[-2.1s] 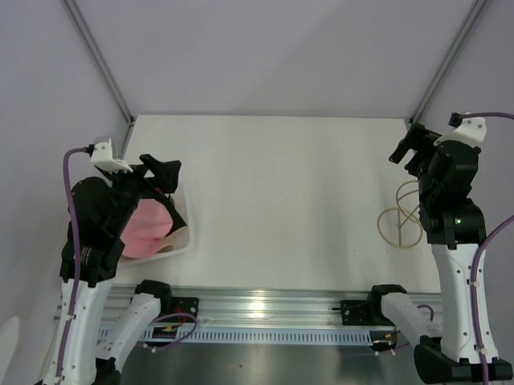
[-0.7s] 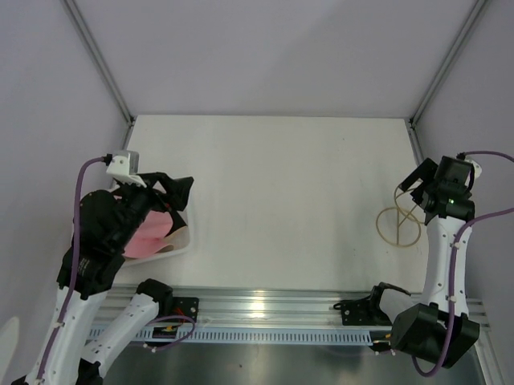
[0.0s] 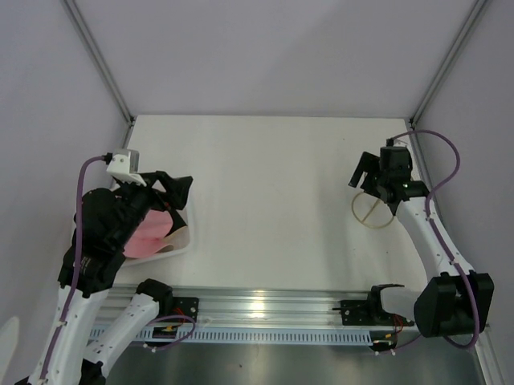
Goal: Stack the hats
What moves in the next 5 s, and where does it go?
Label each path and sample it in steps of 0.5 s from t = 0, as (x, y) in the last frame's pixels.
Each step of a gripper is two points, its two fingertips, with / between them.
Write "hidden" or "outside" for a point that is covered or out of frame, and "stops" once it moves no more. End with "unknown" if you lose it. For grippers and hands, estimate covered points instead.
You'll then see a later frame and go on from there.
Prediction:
gold wire hat stand: (380, 195) (341, 178) (297, 187) (284, 195) (284, 195) (284, 195) (284, 195) (284, 195) (284, 195) (284, 195) hidden
pink bucket hat: (133, 226) (133, 226) (133, 226) (133, 226) (133, 226) (133, 226) (131, 226) (143, 195) (209, 138) (284, 145) (293, 169)
robot's left gripper: (161, 172)/(191, 176) (160, 172)/(190, 174) (160, 171)/(191, 173) (158, 171)/(188, 170) (122, 195)/(150, 177) (137, 196)/(169, 187) (140, 208)/(167, 208) (147, 199)/(147, 199) (191, 120)/(191, 120) (299, 124)/(299, 124) (282, 166)/(283, 166)
robot's right gripper: (353, 180)/(376, 190) (310, 172)/(333, 176) (261, 195)/(285, 191) (259, 192)/(288, 188) (293, 180)/(323, 177) (293, 191)/(322, 183) (307, 174)/(334, 168) (312, 171)/(339, 166) (346, 145)/(374, 149) (357, 149)/(385, 154) (348, 157)/(375, 161)

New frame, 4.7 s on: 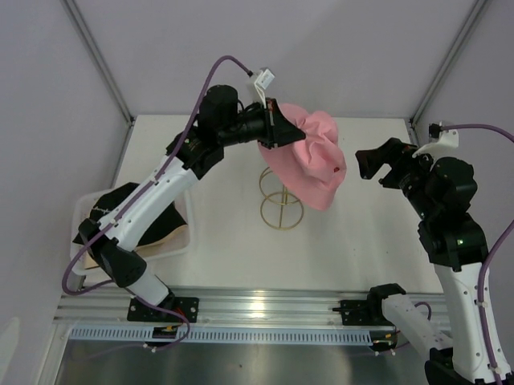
pink bucket hat: (306, 155) (281, 181) (286, 195) (290, 199) (284, 199) stops
black bucket hat: (133, 217) (133, 217) (133, 217) (133, 217) (133, 217) (133, 217) (133, 217) (140, 212) (203, 173) (283, 144) (301, 141)
robot's left gripper: (305, 136)/(305, 136) (266, 165)/(266, 165) (256, 169)/(262, 167) (234, 166)/(257, 161) (155, 191)/(182, 173) (110, 209)/(131, 185) (123, 192)/(142, 173) (137, 188)/(137, 188) (170, 124)/(170, 124) (288, 115)/(288, 115) (303, 107)/(303, 107)
robot's right gripper: (359, 151)/(388, 156) (340, 160)/(366, 163) (323, 165)/(349, 166) (322, 170)/(346, 175) (313, 203)/(335, 208) (341, 163)/(368, 167) (337, 169)/(364, 173) (338, 168)/(365, 172) (339, 154)/(366, 156) (333, 152)/(350, 158) (338, 152)/(338, 168)

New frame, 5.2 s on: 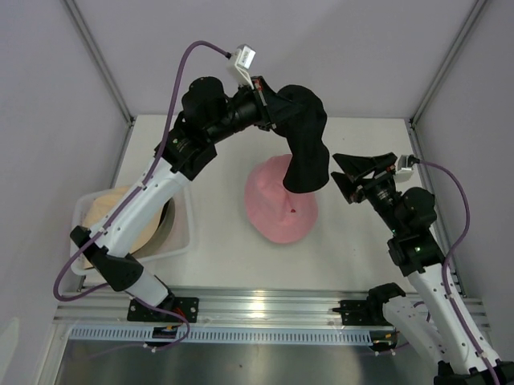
pink bucket hat: (281, 199) (281, 199) (281, 199) (284, 199) (286, 198) (290, 198) (294, 198) (292, 197) (292, 197) (290, 197) (285, 192)
black bucket hat: (302, 137) (301, 144) (294, 144) (290, 153) (287, 161) (290, 171) (298, 188) (295, 190) (295, 190) (292, 190) (288, 186)
robot's left gripper: (302, 106)/(302, 106) (299, 110)/(299, 110) (276, 116)/(290, 118) (172, 129)/(203, 125) (195, 156)/(225, 154) (201, 157)/(230, 155) (210, 178)/(235, 169) (220, 180)/(244, 169) (239, 170)/(258, 161) (260, 167)/(273, 160) (268, 162)/(268, 162)
robot's right gripper: (334, 154)/(333, 171) (328, 157)/(328, 160) (321, 139)/(321, 139) (271, 154)/(271, 154) (291, 156)/(291, 156) (333, 150)/(333, 150) (335, 191)/(335, 191) (332, 201)/(333, 202) (344, 166)/(358, 176) (325, 179)/(336, 188) (314, 173)/(326, 181)

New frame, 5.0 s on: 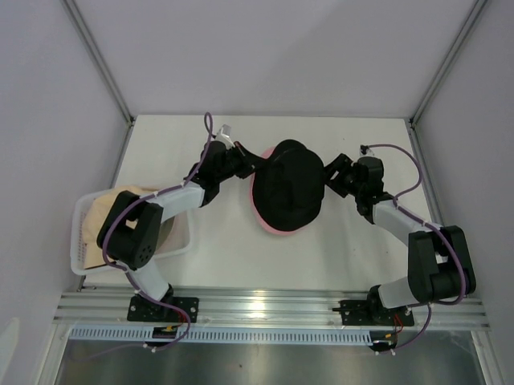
beige bucket hat: (124, 223) (124, 223) (124, 223) (124, 223) (125, 223) (126, 221) (123, 198) (187, 149) (277, 123) (293, 153) (289, 177)
robot's left gripper: (268, 162)/(268, 162) (258, 179)/(258, 179) (219, 155)/(241, 144) (98, 211)/(115, 183) (99, 228)/(114, 203) (105, 212)/(106, 210) (103, 187)/(103, 187) (169, 126)/(169, 126) (277, 92)/(277, 92) (288, 131)/(288, 131) (271, 169)/(271, 169)
robot's right gripper: (314, 173)/(326, 181) (314, 173)/(326, 182) (333, 144)/(353, 153) (329, 144)/(351, 147) (315, 156)/(338, 155) (316, 155)/(338, 154) (317, 153)/(340, 153) (322, 146)/(343, 150) (363, 146)/(385, 158) (366, 149)/(387, 162) (360, 153)/(379, 166)

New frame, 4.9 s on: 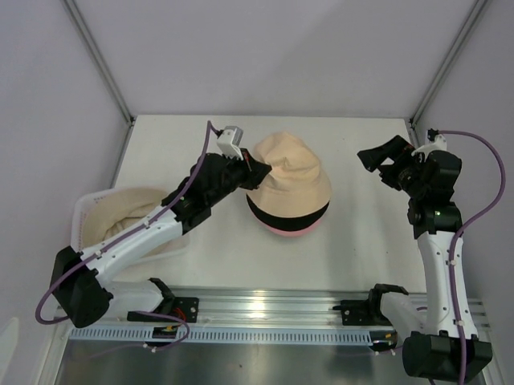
pink bucket hat: (288, 194) (287, 191) hidden hidden hidden (281, 187) stops
beige bucket hat: (289, 176) (291, 185) (290, 185) (289, 186) (285, 187) (284, 185) (286, 185) (287, 184) (287, 184) (284, 185) (280, 186)
robot's left gripper: (271, 167)/(271, 167) (277, 189)/(277, 189) (274, 191)/(274, 191) (261, 193)/(277, 193) (209, 177)/(222, 167) (242, 170)/(248, 164) (247, 170)/(253, 164) (249, 170)/(254, 167) (253, 167)/(253, 167) (245, 175)/(245, 175) (229, 180)/(240, 175)
robot's right gripper: (361, 152)/(380, 165) (347, 167)/(363, 182) (326, 193)/(336, 207) (326, 197)/(327, 199) (325, 201)/(325, 201) (324, 195)/(324, 195) (325, 194)/(325, 194) (325, 193)/(325, 193) (325, 193)/(325, 193) (321, 191)/(321, 191) (318, 184)/(335, 192)

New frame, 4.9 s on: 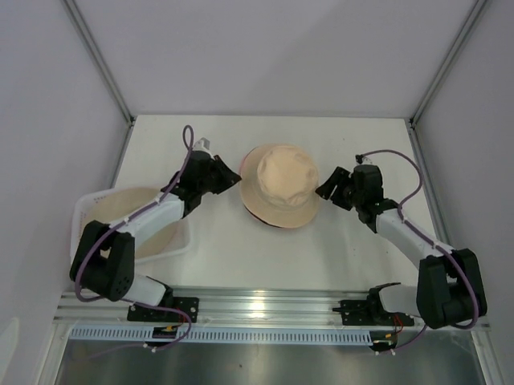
pink hat with tan lining: (133, 225) (133, 225) (133, 225) (133, 225) (140, 223) (165, 135) (251, 125) (255, 96) (259, 102) (274, 123) (305, 132)
robot's left gripper: (235, 180)/(239, 177) (141, 166)/(164, 146) (147, 204)/(167, 187) (159, 209)/(174, 197) (166, 196)/(166, 196) (173, 117)/(173, 117) (264, 82)/(264, 82) (260, 20)/(260, 20) (300, 98)/(300, 98) (311, 133)/(311, 133) (312, 177)/(312, 177)
robot's right gripper: (317, 190)/(330, 196) (347, 144)/(373, 153) (334, 155)/(357, 160) (335, 155)/(359, 160) (334, 152)/(358, 157) (328, 142)/(349, 145) (332, 142)/(351, 146) (334, 146)/(354, 150) (344, 144)/(364, 152) (347, 152)/(367, 163) (349, 155)/(368, 167)

